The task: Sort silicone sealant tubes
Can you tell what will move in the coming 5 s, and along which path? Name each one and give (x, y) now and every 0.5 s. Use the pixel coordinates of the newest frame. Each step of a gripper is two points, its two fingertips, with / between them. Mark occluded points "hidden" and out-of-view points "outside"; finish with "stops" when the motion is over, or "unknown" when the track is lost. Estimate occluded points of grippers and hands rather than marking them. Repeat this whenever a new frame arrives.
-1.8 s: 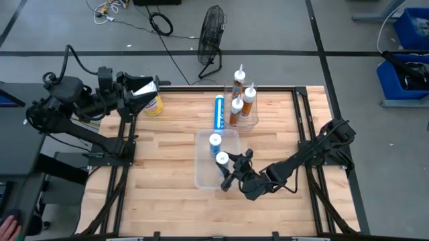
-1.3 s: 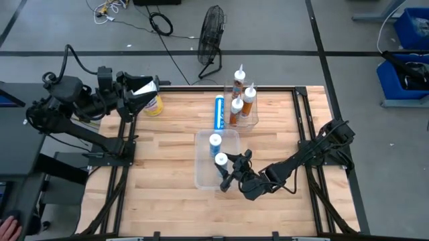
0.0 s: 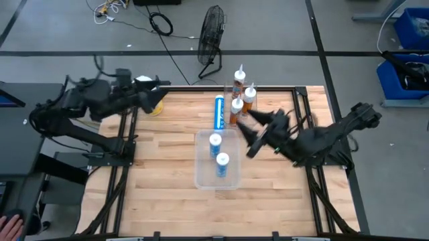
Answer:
robot's left gripper: (161, 82)/(170, 88) (180, 83)/(193, 84) (197, 91)/(210, 89) (201, 99)/(214, 98) (202, 101)/(215, 101) (206, 110)/(219, 113) (210, 120)/(222, 125) (211, 124)/(223, 130) (211, 123)/(223, 130) (209, 125)/(221, 133) (199, 125)/(210, 133)
robot's right gripper: (237, 122)/(247, 111) (261, 102)/(270, 92) (271, 99)/(279, 89) (270, 100)/(279, 90) (267, 96)/(277, 87) (266, 98)/(276, 89) (266, 99)/(276, 90) (266, 100)/(276, 90) (267, 97)/(277, 88) stops

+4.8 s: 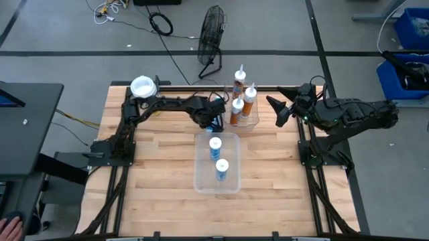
blue sealant tube with white cap: (216, 116) (209, 113) (203, 116) (192, 128) (186, 136) stops
robot's left gripper: (204, 125)/(215, 134) (196, 125)/(205, 131) (186, 127)/(192, 133) (174, 133)/(180, 139) (167, 147)/(174, 154) (164, 141)/(171, 149) (169, 131)/(175, 139) (194, 109)/(201, 115) (195, 119)/(201, 126) (197, 122)/(203, 129) (197, 126)/(202, 133)

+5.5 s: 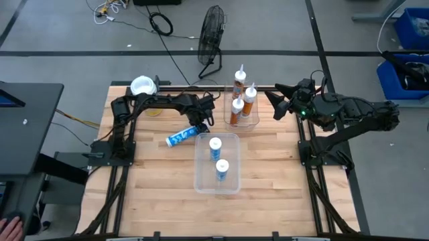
blue sealant tube with white cap: (221, 170) (221, 170) (221, 170) (221, 170) (221, 170) (221, 170) (221, 170) (221, 170) (221, 170) (225, 178) (223, 170)
blue sealant tube with white cap: (215, 149) (215, 149) (215, 149) (215, 149) (215, 149) (215, 149) (215, 149) (215, 149) (215, 149) (229, 143) (218, 148)
blue sealant tube with white cap: (186, 134) (184, 121) (182, 109) (185, 114) (190, 130) (188, 135) (190, 135) (187, 133) (192, 135) (218, 163) (220, 166)
robot's left gripper: (198, 124)/(202, 131) (197, 112)/(201, 118) (191, 95)/(196, 101) (195, 91)/(197, 98) (200, 114)/(199, 123) (200, 118)/(199, 127) (200, 118)/(199, 127) (200, 118)/(198, 127) (200, 117)/(199, 130) (199, 117)/(199, 123) (199, 116)/(199, 119)
robot's right gripper: (265, 91)/(275, 85) (265, 89)/(274, 83) (264, 87)/(273, 81) (250, 95)/(255, 89) (216, 109)/(221, 101) (197, 120)/(202, 111) (196, 123)/(202, 113) (192, 122)/(196, 115) (192, 121)/(195, 115) (194, 116)/(194, 115) (196, 120)/(196, 119)

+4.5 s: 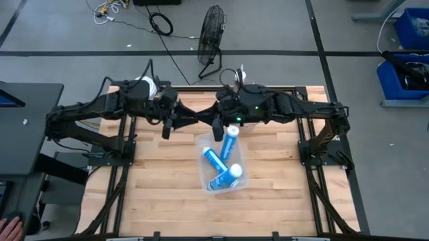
blue sealant tube with white cap: (225, 178) (223, 170) (222, 167) stops
blue sealant tube with white cap: (229, 143) (218, 148) (214, 149) (214, 149) (214, 149) (214, 149) (214, 148) (216, 146) (218, 143) (222, 142) (227, 142)
robot's left gripper: (199, 117)/(199, 123) (199, 116)/(199, 119) (198, 115)/(198, 119) (184, 100)/(186, 108) (171, 90)/(175, 102) stops
robot's right gripper: (194, 116)/(194, 115) (196, 120)/(196, 119) (198, 123)/(198, 123) (211, 138)/(216, 130) (206, 145)/(213, 130) (204, 151)/(210, 137) (199, 146)/(205, 134) (200, 139)/(204, 131) (203, 134)/(209, 128) (209, 132)/(216, 126) (220, 133)/(228, 128)

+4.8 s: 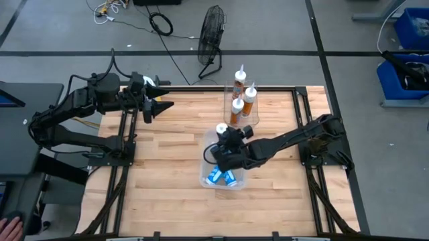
blue sealant tube with white cap: (222, 165) (223, 165) (224, 165) (225, 165) (225, 165) (225, 165) (225, 165) (225, 165) (227, 166) (230, 166) (232, 165)
clear rectangular plastic bin: (224, 159) (225, 160) (225, 160) (225, 160) (225, 160) (225, 160) (225, 160) (225, 160) (227, 160) (231, 161) (233, 161)
robot's right gripper: (218, 132)/(226, 127) (223, 136)/(234, 130) (224, 140)/(235, 134) (226, 145)/(236, 138) (220, 157)/(230, 157) (213, 162)/(224, 167) (222, 155)/(233, 160) (221, 158)/(230, 163) (220, 160)/(231, 166) (220, 161)/(236, 168) (225, 164)/(238, 169)

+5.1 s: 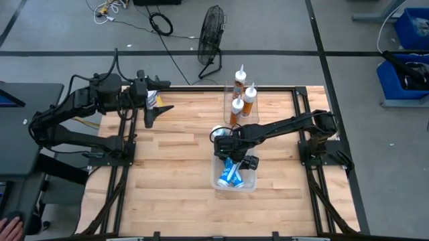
blue sealant tube with white cap: (232, 165) (232, 165) (227, 162) (224, 160) (225, 158) (220, 153) (219, 153) (215, 149) (206, 139) (199, 130) (197, 123)
blue sealant tube with white cap: (229, 143) (229, 143) (223, 140) (218, 139) (221, 138) (215, 135) (211, 138) (203, 141) stops
blue sealant tube with white cap: (231, 167) (231, 167) (227, 164) (224, 162) (221, 160) (204, 155) (208, 158) (213, 159) stops
clear rectangular plastic bin: (234, 161) (234, 161) (229, 158) (227, 155) (227, 153) (216, 150) (216, 153) stops
robot's left gripper: (170, 87)/(174, 106) (170, 87)/(174, 106) (170, 88)/(174, 106) (170, 87)/(174, 106) (170, 87)/(174, 106) (171, 87)/(174, 106) (172, 88)/(176, 107) (172, 88)/(176, 107) (179, 101)/(179, 114) (190, 106)/(188, 118) (187, 106)/(183, 121)
robot's right gripper: (226, 163)/(239, 169) (228, 162)/(236, 165) (228, 161)/(235, 163) (226, 160)/(228, 161) (222, 156)/(236, 160) (216, 153)/(224, 156) (212, 148)/(220, 149) (208, 143)/(216, 143) (195, 131)/(203, 124) (188, 131)/(194, 122) (183, 124)/(190, 116)

